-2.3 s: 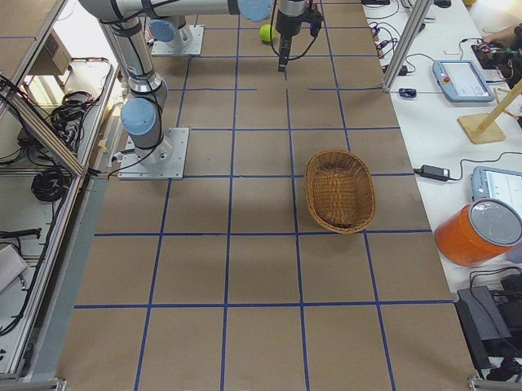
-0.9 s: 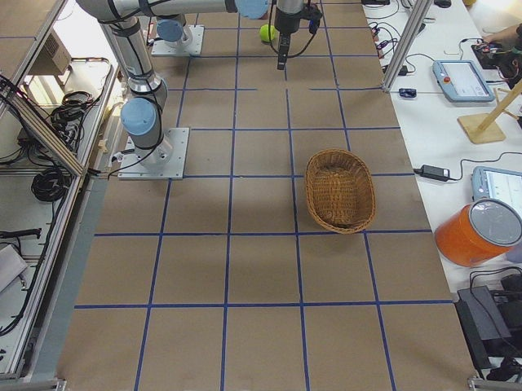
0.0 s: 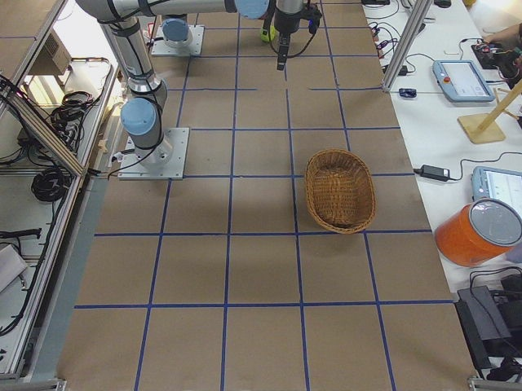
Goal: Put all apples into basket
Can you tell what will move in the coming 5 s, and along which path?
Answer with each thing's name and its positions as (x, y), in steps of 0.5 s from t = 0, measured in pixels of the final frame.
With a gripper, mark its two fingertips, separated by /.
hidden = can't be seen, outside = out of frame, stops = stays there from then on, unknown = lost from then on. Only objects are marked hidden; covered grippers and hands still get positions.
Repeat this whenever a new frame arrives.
green apple: (268, 33) (275, 40) (283, 47) (288, 57) (288, 72) (288, 85) (288, 84) (288, 83) (288, 83) (288, 83) (301, 96)
red apple: hidden hidden hidden hidden hidden hidden hidden (261, 11) (261, 11) (261, 11) (271, 16)
robot's left gripper: (269, 25)/(265, 34) (269, 30)/(267, 38) (283, 32)/(284, 40) (285, 64)/(288, 73) (283, 78)/(288, 87) (295, 49)/(303, 57) (298, 7)/(302, 16) outside (268, 1)/(266, 9) (260, 7)/(259, 16) (264, 6)/(264, 13)
robot's right gripper: (282, 53)/(280, 70) (282, 54)/(280, 70) (282, 54)/(280, 70) (282, 54)/(280, 70) (283, 56)/(281, 72) (293, 67)/(292, 83) (305, 64)/(306, 80) (296, 67)/(301, 81) (290, 69)/(294, 84) (288, 74)/(292, 89) (292, 77)/(296, 90)

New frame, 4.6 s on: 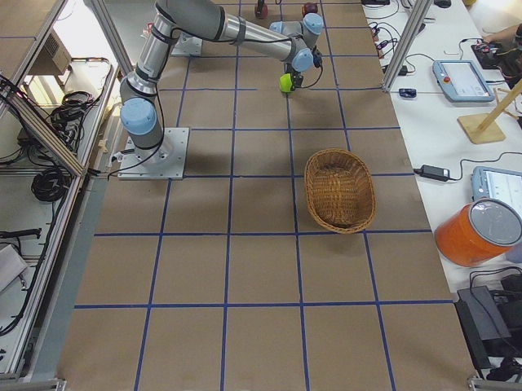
green apple: (288, 83) (303, 98) (319, 112) (334, 145) (344, 189) (344, 200) (344, 210) (343, 217) stops
red apple: (261, 11) (272, 17) (284, 23) (289, 42) (287, 68) hidden hidden hidden hidden (288, 84) (289, 84)
robot's left gripper: (260, 7)/(259, 16) (266, 5)/(266, 12) (282, 9)/(284, 16) (286, 40)/(292, 48) (281, 73)/(288, 81) (284, 70)/(292, 79) (301, 35)/(308, 45) (311, 2)/(315, 12) outside/(312, 2) outside/(311, 8) (310, 6)/(311, 15)
robot's right gripper: (287, 75)/(292, 90) (293, 77)/(297, 89) (318, 88)/(319, 102) (338, 136)/(341, 152) (344, 191)/(351, 207) (342, 204)/(350, 222) (343, 168)/(354, 186) (328, 101)/(333, 119) (307, 73)/(308, 89) (294, 69)/(292, 83) (289, 74)/(288, 88)

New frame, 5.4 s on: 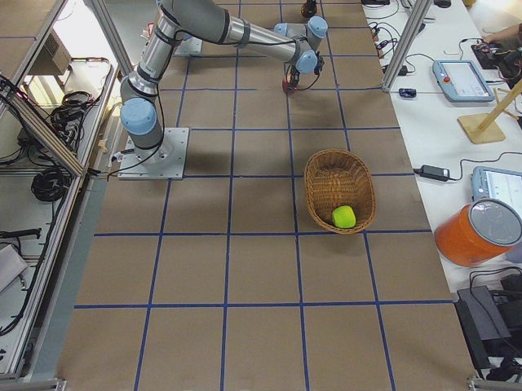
red apple: (290, 84) (307, 102) (324, 120) (332, 144) (336, 172) (340, 195) stops
dark purple apple: (309, 10) (303, 24) (297, 38) (292, 53) (288, 68) (285, 81) hidden hidden hidden (285, 81) (286, 81)
robot's left gripper: (308, 8)/(309, 15) (303, 8)/(305, 16) (296, 29)/(299, 37) (288, 63)/(291, 73) (283, 76)/(285, 85) (280, 55)/(283, 66) (268, 6)/(268, 16) outside outside stops
robot's right gripper: (290, 78)/(289, 89) (309, 72)/(306, 84) (328, 105)/(326, 117) (333, 154)/(335, 168) (334, 181)/(337, 196) (332, 172)/(335, 191) (324, 120)/(328, 139) (311, 78)/(315, 95) (296, 69)/(300, 85) (284, 69)/(288, 84) (281, 73)/(285, 87)

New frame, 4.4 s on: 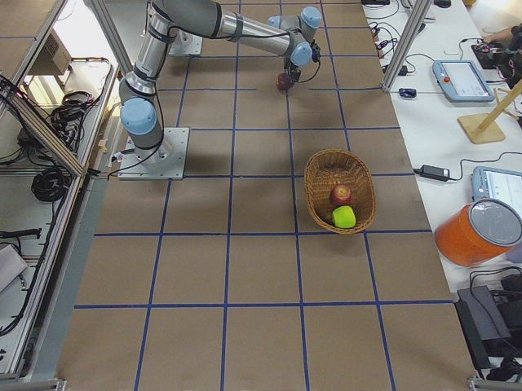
dark purple apple: (285, 81) (286, 81) (292, 88) (309, 114) (326, 140) (334, 160) (332, 169) (333, 171) stops
robot's right gripper: (286, 69)/(290, 84) (281, 73)/(285, 87) (290, 73)/(293, 85) (320, 87)/(320, 100) (333, 128)/(333, 141) (334, 158)/(335, 171) (331, 162)/(333, 177) (326, 146)/(328, 163) (303, 99)/(304, 117) (285, 64)/(286, 81) (274, 53)/(274, 70)

